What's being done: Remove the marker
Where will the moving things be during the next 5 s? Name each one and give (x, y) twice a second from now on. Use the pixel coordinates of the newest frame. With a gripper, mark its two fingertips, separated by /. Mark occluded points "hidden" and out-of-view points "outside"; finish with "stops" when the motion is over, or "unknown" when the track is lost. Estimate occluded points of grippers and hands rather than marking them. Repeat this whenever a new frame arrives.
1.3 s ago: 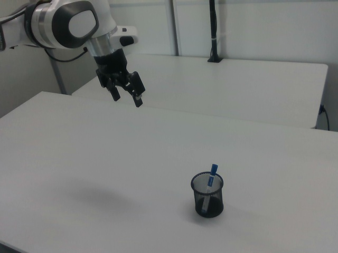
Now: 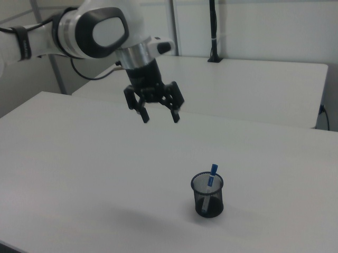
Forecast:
blue and white marker: (210, 189) (210, 188) (210, 188) (210, 189) (210, 192) (211, 196) (211, 194) (212, 194) (213, 193) (209, 143) (169, 152)
black mesh pen cup: (208, 195) (208, 195) (208, 195) (208, 195) (208, 195) (208, 195) (208, 195) (206, 198) (204, 201) stops
gripper: (177, 121)/(149, 122) (218, 160)/(191, 158) (222, 172)/(204, 166) (216, 153)/(215, 152) (207, 146)/(202, 144) (221, 185)/(207, 168) (216, 198)/(208, 182) (219, 198)/(213, 183) (219, 189)/(218, 185) (215, 135)/(213, 131) (151, 114)/(147, 113)

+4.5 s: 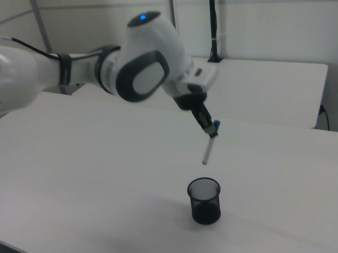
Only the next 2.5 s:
blue and white marker: (211, 142) (170, 151) (129, 161) (128, 166) (132, 172) (137, 177)
gripper: (216, 137)/(214, 134) (152, 113)/(149, 112) (128, 148)/(124, 147) (139, 167)/(135, 167) (146, 167)/(133, 163) (143, 117)/(124, 112)

